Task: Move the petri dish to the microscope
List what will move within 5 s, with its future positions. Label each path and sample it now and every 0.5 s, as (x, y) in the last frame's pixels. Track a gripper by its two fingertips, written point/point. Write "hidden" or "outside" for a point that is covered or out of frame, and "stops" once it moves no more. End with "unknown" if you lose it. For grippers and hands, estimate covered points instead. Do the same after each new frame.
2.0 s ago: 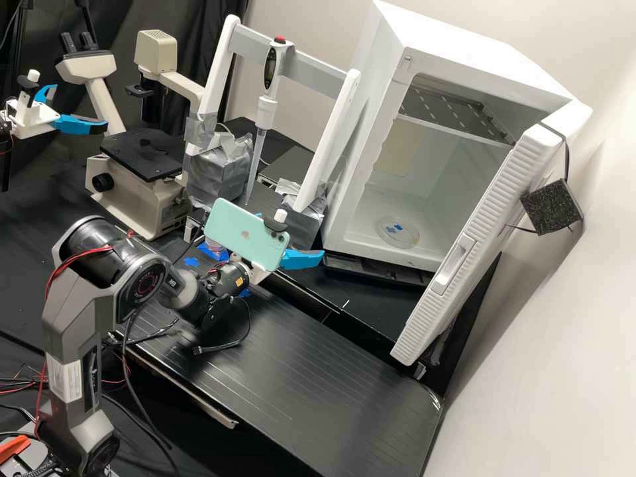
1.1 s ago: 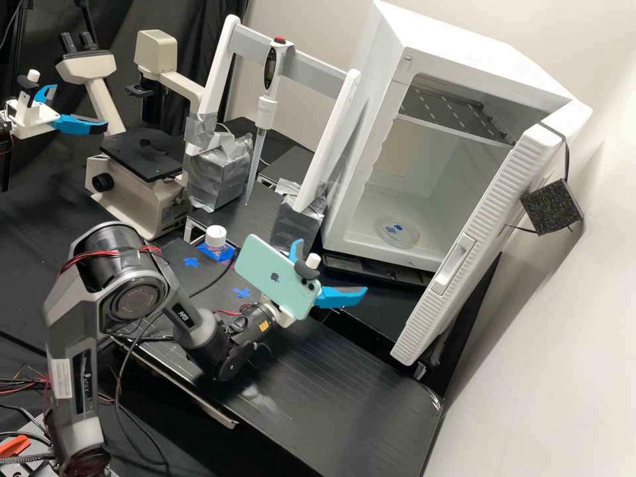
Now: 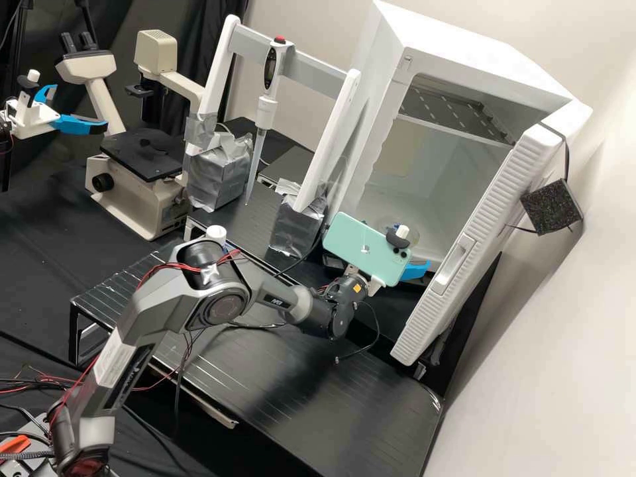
robot's right gripper: (429, 266)/(365, 225) (448, 252)/(383, 215) (442, 240)/(377, 205) (438, 237)/(374, 204) (436, 250)/(374, 216) (429, 237)/(389, 217) (428, 237)/(388, 217) (428, 238)/(388, 217) (428, 238)/(388, 217) (429, 243)/(388, 221) (424, 248)/(380, 225)

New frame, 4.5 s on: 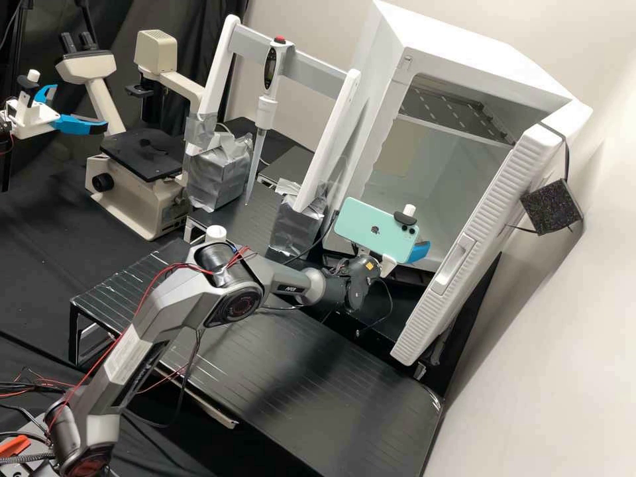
clear petri dish with blue mark: hidden hidden (337, 252) (262, 212) (152, 158) (108, 133) (109, 120) hidden hidden hidden hidden
robot's right gripper: (429, 243)/(388, 221) (424, 248)/(380, 225) (394, 273)/(348, 244) (297, 214)/(244, 198) (168, 146)/(102, 148) (143, 124)/(79, 129) (140, 103)/(80, 107) (146, 113)/(92, 111) (152, 126)/(101, 122) (160, 142)/(113, 137) (165, 142)/(119, 139)

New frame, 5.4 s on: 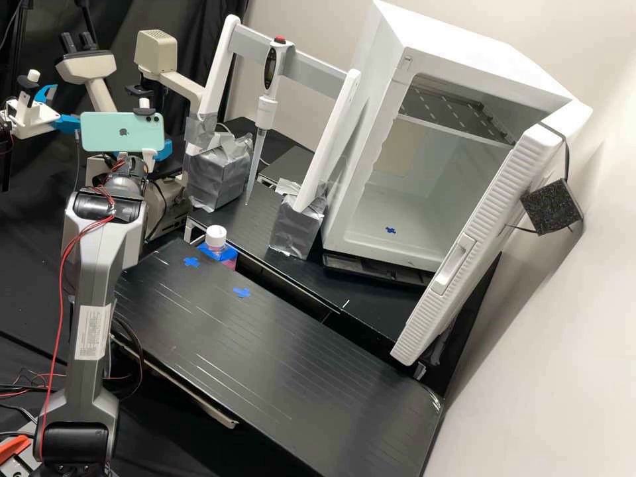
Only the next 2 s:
robot's right gripper: (167, 140)/(122, 137) (167, 139)/(122, 133) (184, 143)/(113, 134) (185, 150)/(114, 139) (184, 138)/(102, 126)

